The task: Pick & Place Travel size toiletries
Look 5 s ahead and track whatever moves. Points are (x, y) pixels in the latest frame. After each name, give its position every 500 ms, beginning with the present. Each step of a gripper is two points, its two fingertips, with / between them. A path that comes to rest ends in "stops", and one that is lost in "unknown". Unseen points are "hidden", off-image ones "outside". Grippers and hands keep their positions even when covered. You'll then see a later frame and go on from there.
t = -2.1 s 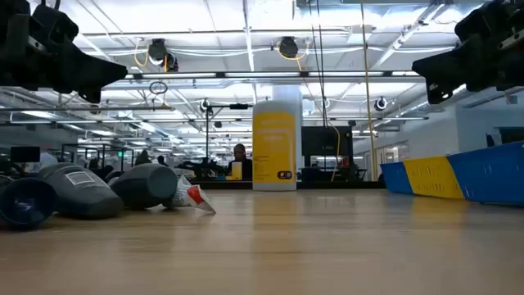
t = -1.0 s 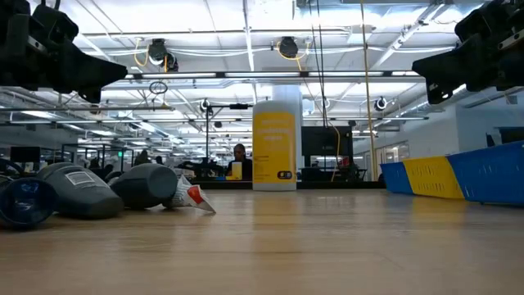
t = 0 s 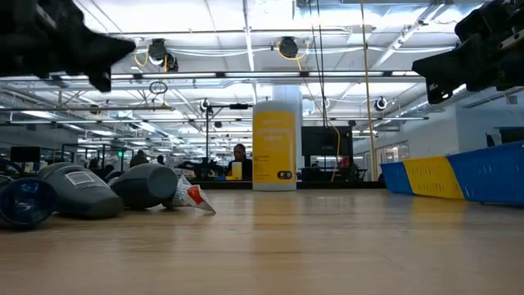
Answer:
small clear and purple packet: (174, 185) (174, 185) (174, 185) (181, 186) (194, 188) (195, 188) (195, 188) (202, 192) (237, 149) (282, 88) (298, 63)
robot's left gripper: (139, 51)/(138, 50) (172, 134)/(169, 133) (178, 177)/(163, 183) (189, 196)/(178, 203) (204, 194)/(189, 202) (205, 174)/(208, 167) (206, 188)/(221, 179) (212, 189)/(216, 186) (262, 142)/(263, 142) (302, 46)/(303, 45) (303, 36)/(303, 35)
robot's right gripper: (419, 78)/(419, 78) (419, 78)/(419, 79) (419, 78)/(419, 79) (419, 78)/(419, 78) (419, 78)/(419, 79) (419, 78)/(419, 79) (419, 78)/(419, 79) (419, 78)/(419, 78) (419, 79)/(419, 79) (404, 74)/(404, 74) (410, 46)/(410, 46)

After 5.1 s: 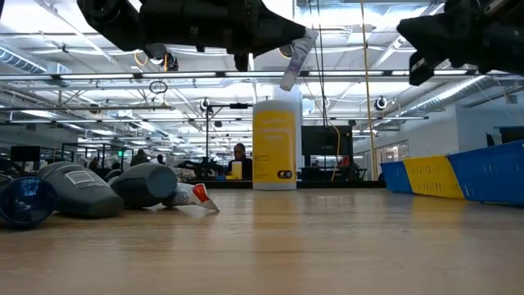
small clear and purple packet: (299, 60) (300, 50) (300, 50) (314, 62) (351, 97) (388, 132) hidden hidden hidden hidden hidden
robot's left gripper: (304, 30)/(304, 30) (304, 22)/(304, 22) (304, 22)/(304, 22) (304, 21)/(304, 20) (286, 16)/(289, 1) (255, 94)/(258, 84) (266, 119)/(269, 111) (265, 120)/(269, 112) (263, 114)/(268, 108) (218, 55)/(214, 49) (157, 118)/(127, 118)
robot's right gripper: (404, 43)/(402, 45) (326, 50)/(317, 68) (310, 34)/(305, 49) (307, 36)/(307, 37) (329, 69)/(329, 69) (391, 119)/(391, 119) (411, 151)/(411, 150) (414, 154)/(413, 151) (371, 106)/(374, 107) (355, 42)/(348, 50) (330, 89)/(324, 95)

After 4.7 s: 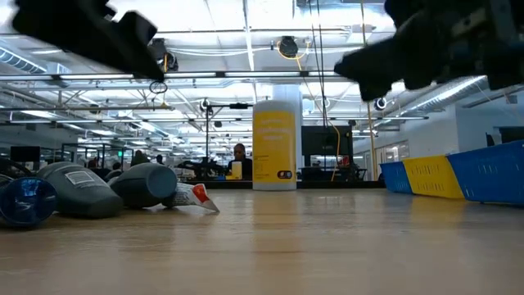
dark gray bottle: (142, 186) (142, 186) (141, 186) (156, 180) (174, 170) (207, 149) (239, 128) (259, 115) hidden hidden hidden
white and red toothpaste tube: (191, 195) (191, 195) (189, 196) (200, 194) (211, 193) (219, 193) (226, 193) (231, 193) stops
gray bottle with white label: (79, 191) (79, 191) (36, 191) stops
robot's left gripper: (164, 81)/(134, 72) (157, 153)/(127, 157) (143, 204)/(99, 216) (116, 208)/(82, 217) (200, 174)/(186, 176) (252, 144)/(250, 136) (265, 132)/(265, 121) (272, 121)/(268, 105) (256, 73)/(249, 43) (250, 79)/(245, 58) (249, 80)/(245, 60)
robot's right gripper: (346, 66)/(339, 72) (331, 92)/(325, 97) (333, 100)/(327, 104) (334, 100)/(327, 105) (334, 97)/(319, 106) (291, 97)/(282, 99) (281, 93)/(274, 103) (281, 103)/(277, 109) (391, 52)/(374, 70) outside outside

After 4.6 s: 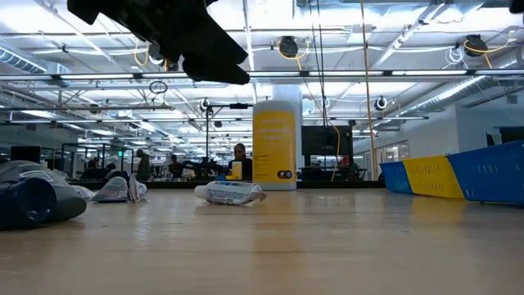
dark navy tube: (112, 190) (112, 190) (112, 190) (112, 190) (112, 190) (112, 190) (112, 190) (102, 190) (164, 140) (217, 100) (265, 66)
robot's left gripper: (249, 80)/(245, 60) (249, 80)/(245, 60) (247, 82)/(243, 64) (247, 82)/(243, 64) (193, 121)/(183, 122) (121, 138)/(124, 143) (99, 183)/(121, 177) (121, 197)/(135, 193) (187, 144)/(192, 137) (231, 74)/(233, 63) (288, 43)/(294, 33)
robot's right gripper: outside outside outside outside outside/(419, 17) (333, 84)/(317, 99) (325, 119)/(310, 128) (326, 119)/(311, 128) (321, 119)/(308, 126) (285, 84)/(288, 97) (277, 63)/(286, 77)

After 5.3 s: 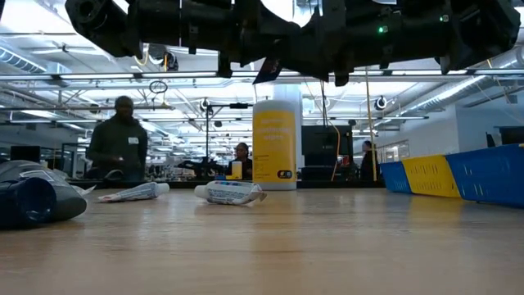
dark navy tube: (274, 58) (278, 73) (389, 104) (434, 118) (451, 129) (438, 138) (447, 144) (475, 147) hidden hidden hidden
yellow plastic basket: (445, 177) (445, 177) (445, 177) (457, 178) (463, 178) (456, 178) (452, 178) stops
robot's left gripper: (289, 44)/(296, 32) (289, 27)/(299, 6) (232, 65)/(246, 51) (225, 111)/(239, 109) (226, 113)/(240, 112) (226, 113)/(239, 112) (226, 113)/(239, 113) (226, 113)/(239, 113) (226, 114)/(239, 113) (216, 75)/(217, 73) (168, 59)/(152, 55)
robot's right gripper: (279, 54)/(287, 63) (285, 82)/(286, 82) (383, 100)/(382, 101) (450, 121)/(449, 121) (451, 105)/(450, 105) (437, 142)/(437, 141) (468, 136)/(467, 135) (492, 144)/(487, 141) (470, 136)/(463, 129) (372, 96)/(368, 98) (392, 57)/(373, 63)

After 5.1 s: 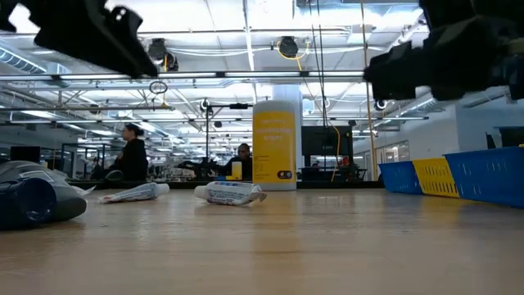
black disc in clear wrapper: (69, 192) (69, 192) (68, 192) (71, 184) (157, 144) (241, 112) (260, 104) (317, 87) (440, 59) (521, 121) hidden
robot's left gripper: (158, 75)/(141, 75) (57, 138)/(66, 147) (73, 187)/(88, 192) (79, 199)/(80, 199) (184, 123)/(185, 123) (258, 65)/(258, 65) (264, 59)/(265, 58) (261, 27)/(265, 18) (218, 62)/(222, 54) (217, 65)/(219, 60) (216, 66)/(219, 61)
robot's right gripper: (383, 72)/(366, 77) (378, 84)/(363, 88) (379, 88)/(364, 92) (379, 89)/(363, 92) (341, 86)/(334, 91) (282, 76)/(291, 80) (277, 79)/(282, 83) (293, 83)/(293, 83) (436, 27)/(436, 27) outside outside

